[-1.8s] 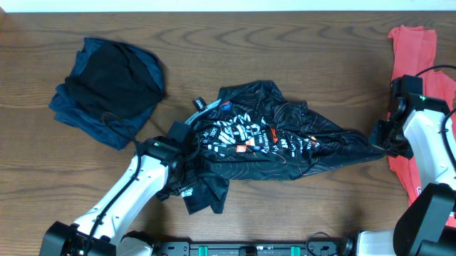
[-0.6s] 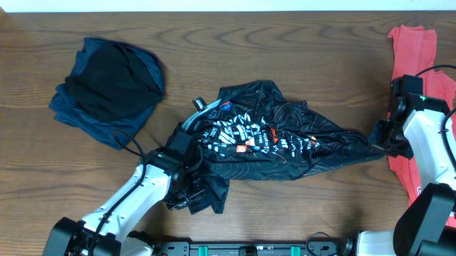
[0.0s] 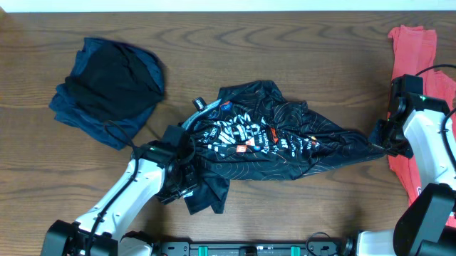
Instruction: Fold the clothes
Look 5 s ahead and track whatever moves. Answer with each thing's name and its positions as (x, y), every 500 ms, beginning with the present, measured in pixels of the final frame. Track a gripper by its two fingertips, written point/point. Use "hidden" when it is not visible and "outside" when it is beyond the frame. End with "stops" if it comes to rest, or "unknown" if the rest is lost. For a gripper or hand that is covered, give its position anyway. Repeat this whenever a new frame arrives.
black printed jersey: (261, 142) (261, 142) (261, 142) (261, 142) (261, 143) (260, 144) (259, 144) (258, 144) (257, 145) (258, 127) (254, 130)
robot's left gripper: (177, 196)/(195, 187) (176, 197)/(201, 186) (196, 197)/(197, 197) (212, 197)/(213, 197) (198, 204)/(215, 198) (165, 188)/(188, 180) (166, 182)/(186, 175) (175, 183)/(185, 179) (180, 190)/(180, 189) (166, 134)/(167, 134) (135, 103)/(135, 103)
robot's right gripper: (387, 150)/(387, 150) (386, 150)/(386, 150) (385, 150)/(385, 150) (385, 149)/(385, 149) (385, 149)/(385, 149) (385, 149)/(385, 149) (385, 149)/(385, 149) (385, 149)/(385, 149) (384, 149)/(384, 149) (392, 131)/(392, 131) (440, 105)/(440, 105)

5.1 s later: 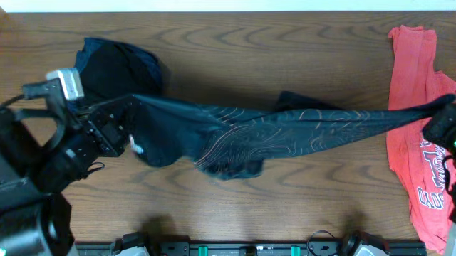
black printed jersey: (253, 132) (250, 133) (258, 115) (286, 73) (312, 62) (338, 62) (343, 63) stops
robot's left gripper: (133, 97)/(133, 97) (128, 85)/(128, 85) (138, 37)/(139, 37) outside outside outside (193, 3)/(193, 3) (209, 30)/(210, 30) (258, 33)/(259, 33) (284, 48)/(285, 48) (272, 68)/(272, 68)
robot's right gripper: (451, 105)/(451, 105) outside (439, 85)/(439, 85) (430, 18)/(430, 18) outside (415, 48)/(415, 48) (410, 52)/(410, 52) (408, 58)/(408, 58) (405, 66)/(405, 66) (404, 70)/(404, 70) (403, 73)/(403, 73)

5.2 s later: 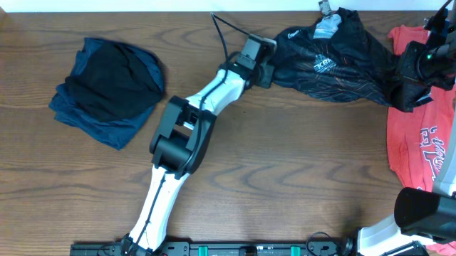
black printed jersey: (342, 63) (292, 73) (269, 84) (275, 87) (280, 90) (281, 91) (281, 92) (277, 94) (272, 105) (271, 110) (272, 112)
robot's left gripper: (264, 72)/(264, 72) (200, 81)/(200, 81) (174, 88)/(177, 87) (230, 35)/(249, 38) (244, 44)/(261, 47) (258, 53)/(274, 57) (268, 58)/(270, 58) (242, 67)/(242, 67) (210, 103)/(211, 103) (206, 148)/(207, 148) (204, 154)/(207, 154)
robot's right gripper: (403, 74)/(403, 74) (405, 81)/(405, 81) (435, 95)/(435, 95) outside outside (455, 104)/(455, 104) (455, 105)/(455, 105) (455, 103)/(455, 103) (451, 103)/(451, 103) stops

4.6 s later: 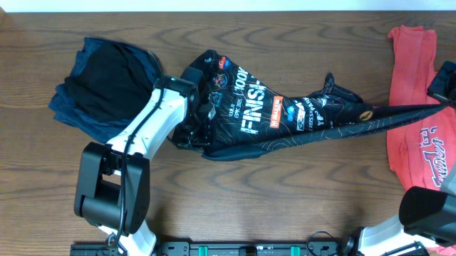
black printed jersey: (271, 110) (272, 113) (272, 114) (272, 114) (272, 114) (272, 114) (273, 114) (289, 116) (289, 131) (268, 112) (262, 48)
robot's left gripper: (205, 152)/(206, 152) (202, 156)/(208, 157) (207, 159)/(219, 158) (225, 166)/(238, 166) (222, 160)/(236, 160) (229, 161)/(230, 161) (209, 139)/(210, 139) (167, 114)/(167, 114) (136, 117)/(137, 118) (183, 39)/(184, 39) outside
robot's right gripper: (451, 103)/(451, 103) (450, 103)/(450, 103) (450, 103)/(450, 103) (448, 103)/(448, 103) (448, 103)/(448, 103) (448, 103)/(448, 103) (436, 100)/(436, 100) (448, 94)/(448, 94) outside (406, 60)/(406, 60) outside

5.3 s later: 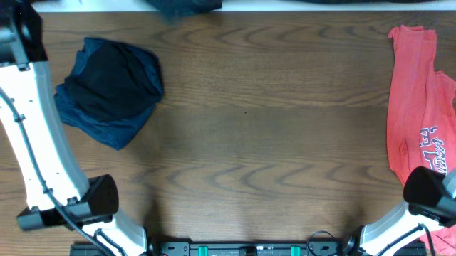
black printed jersey: (256, 1) (282, 70) (277, 105) (279, 111) (277, 110) (275, 107) stops
robot's left gripper: outside (196, 120)/(196, 120) (190, 172)/(190, 172) (177, 177)/(178, 177) (169, 155)/(169, 154) (174, 125)/(175, 125) (179, 114)/(180, 114) (179, 109)/(180, 108) (173, 114)/(175, 113) (167, 117)/(179, 113) (166, 119)/(178, 115)
robot's right gripper: outside (415, 107)/(415, 107) (397, 148)/(397, 148) (416, 161)/(416, 161) (422, 152)/(422, 152) (403, 128)/(403, 128) (395, 118)/(395, 118) (397, 110)/(397, 110) (391, 115)/(392, 116) (384, 122)/(385, 123) (380, 119)/(390, 125)

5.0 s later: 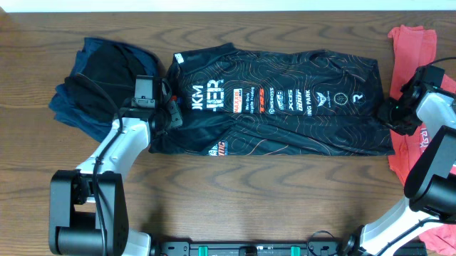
robot's left gripper: (166, 119)/(178, 115) (166, 119)/(178, 115) (166, 119)/(178, 115) (173, 111)/(185, 108) (197, 123)/(210, 122) (198, 130)/(210, 129) (198, 130)/(210, 129) (198, 128)/(210, 126) (193, 130)/(206, 128) (190, 133)/(205, 131) (187, 144)/(204, 142)
robot's right gripper: (380, 119)/(390, 125) (384, 119)/(384, 119) (381, 103)/(385, 107) (397, 113)/(397, 113) (402, 121)/(402, 121) (399, 129)/(399, 129) (421, 140)/(421, 140) (424, 133)/(427, 135) (381, 124)/(383, 125) (369, 136)/(372, 138) (375, 150)/(379, 152)

